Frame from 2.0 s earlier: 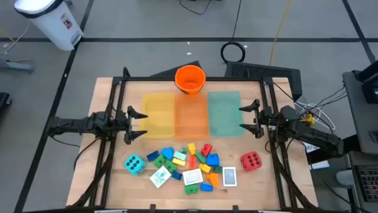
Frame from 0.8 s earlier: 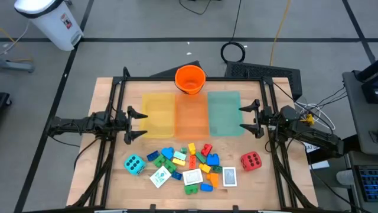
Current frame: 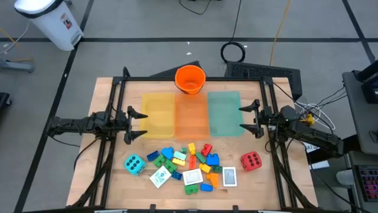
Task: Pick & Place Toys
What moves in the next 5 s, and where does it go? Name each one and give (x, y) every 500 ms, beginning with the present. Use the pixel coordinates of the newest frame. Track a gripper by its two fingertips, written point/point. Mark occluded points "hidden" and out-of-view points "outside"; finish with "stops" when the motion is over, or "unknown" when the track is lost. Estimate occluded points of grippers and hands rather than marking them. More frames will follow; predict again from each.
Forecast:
robot's right gripper: (239, 124)/(238, 111) (239, 124)/(238, 111) (239, 124)/(238, 111) (239, 124)/(238, 111) (242, 122)/(240, 108) (247, 119)/(240, 110) (246, 146)/(236, 132) (238, 181)/(225, 164) (233, 187)/(227, 171) (240, 198)/(234, 185) (240, 169)/(241, 156)

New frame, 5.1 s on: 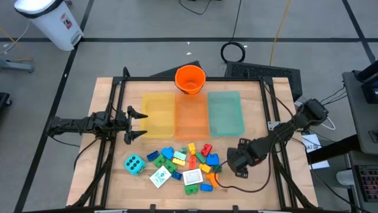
white card box with grey-blue back: hidden hidden (232, 157) (231, 157) (230, 159) (227, 161) stops
robot's right gripper: (238, 167)/(239, 154) (233, 163)/(234, 151) (232, 160)/(232, 148) (233, 163)/(234, 151) (224, 166)/(224, 155) (218, 162)/(220, 151) (219, 162)/(222, 151) (218, 168)/(218, 155) (225, 177)/(224, 164) (228, 169)/(229, 154) (229, 170)/(230, 158)

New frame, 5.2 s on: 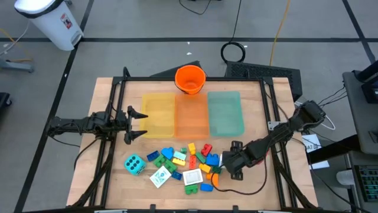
white card box with grey-blue back: (227, 162) (224, 137) (222, 116) (220, 111) stops
robot's left gripper: (148, 117)/(148, 131) (148, 117)/(148, 131) (148, 117)/(148, 131) (148, 117)/(148, 131) (148, 117)/(148, 131) (148, 117)/(148, 131) (146, 115)/(143, 129) (145, 110)/(142, 121) (155, 126)/(151, 137) (154, 163)/(161, 177) (154, 170)/(163, 182)
robot's right gripper: (230, 168)/(230, 158) (226, 149)/(229, 139) (221, 119)/(227, 112) (217, 113)/(223, 106) (216, 113)/(223, 104) (216, 130)/(218, 120) (228, 153)/(225, 148) (233, 148)/(233, 148) (235, 148)/(234, 148) (234, 148)/(234, 148) (236, 151)/(236, 151)

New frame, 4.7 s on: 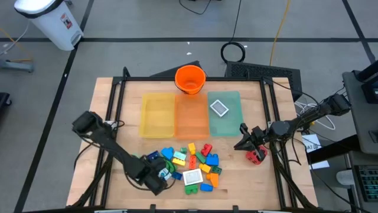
white card box with green print: (160, 177) (160, 176) (167, 168) (181, 150) (192, 136) (193, 128) (191, 125) (193, 123) (194, 120) (203, 116) (221, 105)
robot's left gripper: (153, 167)/(163, 180) (153, 169)/(163, 181) (158, 169)/(165, 179) (177, 145)/(183, 158) (193, 127)/(195, 140) (190, 118)/(192, 130) (189, 116)/(192, 128) (191, 116)/(193, 127) (191, 114)/(195, 128) (188, 120)/(194, 135) (184, 125)/(185, 140)
robot's right gripper: (234, 148)/(234, 148) (236, 151)/(236, 151) (236, 151)/(236, 151) (232, 142)/(232, 142) (222, 141)/(221, 132) (198, 132)/(201, 123) (196, 129)/(198, 121) (195, 126)/(197, 120) (194, 124)/(194, 122) (208, 116)/(208, 115) (224, 102)/(225, 102)

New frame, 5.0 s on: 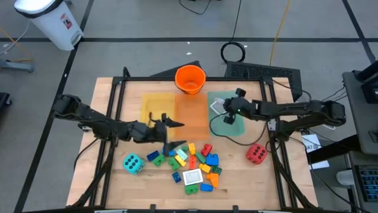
robot's left gripper: (185, 125)/(186, 141) (182, 125)/(184, 139) (182, 124)/(184, 139) (182, 124)/(184, 139) (182, 124)/(184, 139) (182, 125)/(184, 139) (184, 139)/(184, 154) (190, 161)/(191, 177) (189, 169)/(190, 184) (184, 158)/(187, 173) (191, 163)/(191, 178)
robot's right gripper: (224, 102)/(224, 101) (222, 104)/(222, 103) (220, 109)/(219, 106) (221, 107)/(222, 100) (223, 107)/(225, 100) (217, 122)/(219, 114) (220, 151)/(218, 142) (221, 155)/(219, 145) (223, 159)/(221, 149) stops

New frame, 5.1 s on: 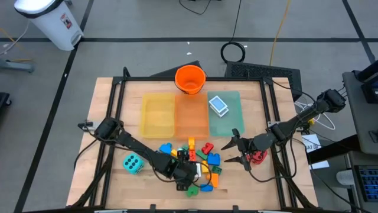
white card box with pale pink back: (192, 170) (196, 163) (200, 156) (204, 143) (206, 135) (208, 134) (213, 133) (216, 123) (218, 111) (220, 105) (221, 106)
robot's left gripper: (191, 162)/(191, 178) (191, 163)/(191, 177) (194, 156)/(192, 168) (204, 134)/(202, 144) (204, 128)/(203, 139) (206, 130)/(206, 144) (204, 136)/(205, 146) (189, 126)/(191, 136) stops
robot's right gripper: (224, 160)/(221, 151) (224, 161)/(221, 151) (224, 160)/(221, 150) (216, 146)/(217, 138) (203, 139)/(205, 132) (206, 140)/(206, 139) (213, 133)/(213, 132) (217, 120)/(218, 119) (222, 100)/(222, 99) (221, 105)/(222, 101) (218, 112)/(220, 104)

